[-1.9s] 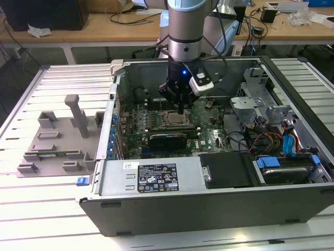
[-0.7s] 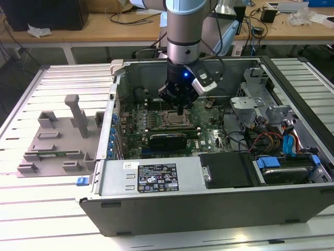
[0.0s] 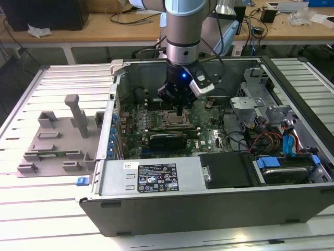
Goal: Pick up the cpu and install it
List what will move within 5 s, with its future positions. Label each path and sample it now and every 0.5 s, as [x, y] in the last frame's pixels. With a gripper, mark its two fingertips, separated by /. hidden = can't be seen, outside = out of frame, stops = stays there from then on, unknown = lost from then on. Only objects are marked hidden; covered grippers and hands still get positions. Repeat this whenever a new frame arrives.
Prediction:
gripper: [179, 115]/[179, 115] [177, 116]/[177, 116] [174, 116]/[174, 116] [169, 118]/[169, 118] [166, 118]/[166, 118] [166, 119]/[166, 119] [166, 119]/[166, 120] [165, 120]/[165, 120] [163, 120]/[163, 120] [163, 119]/[163, 119] [163, 116]/[163, 116]

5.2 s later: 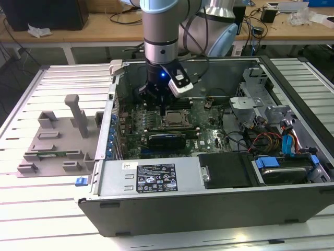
gripper: [163, 114]/[163, 114] [163, 111]/[163, 111] [163, 110]/[163, 110] [168, 110]/[168, 110] [174, 110]/[174, 110] [175, 109]/[175, 109] [175, 102]/[175, 102] [176, 101]/[175, 101] [176, 101]/[175, 101] [175, 101]/[175, 101] [172, 101]/[172, 101]

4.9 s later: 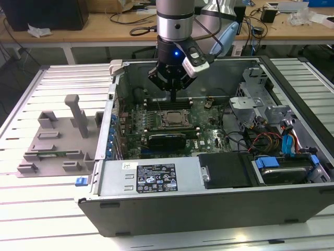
gripper: [173, 101]/[172, 101] [168, 101]/[168, 101] [159, 101]/[159, 101] [155, 101]/[155, 101] [155, 101]/[155, 101] [154, 100]/[154, 100] [153, 98]/[153, 98] stops

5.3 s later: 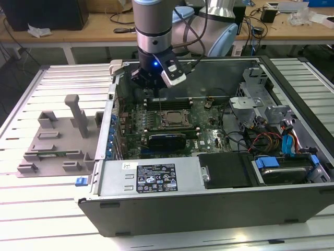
metal CPU socket lever: [160, 104] [167, 105] [171, 106] stops
gripper: [159, 96]/[159, 96] [164, 96]/[164, 96] [166, 96]/[166, 96] [167, 97]/[167, 97] [169, 98]/[169, 98] [170, 98]/[170, 98] [171, 100]/[171, 100] [171, 100]/[171, 100] [171, 103]/[171, 103] stops

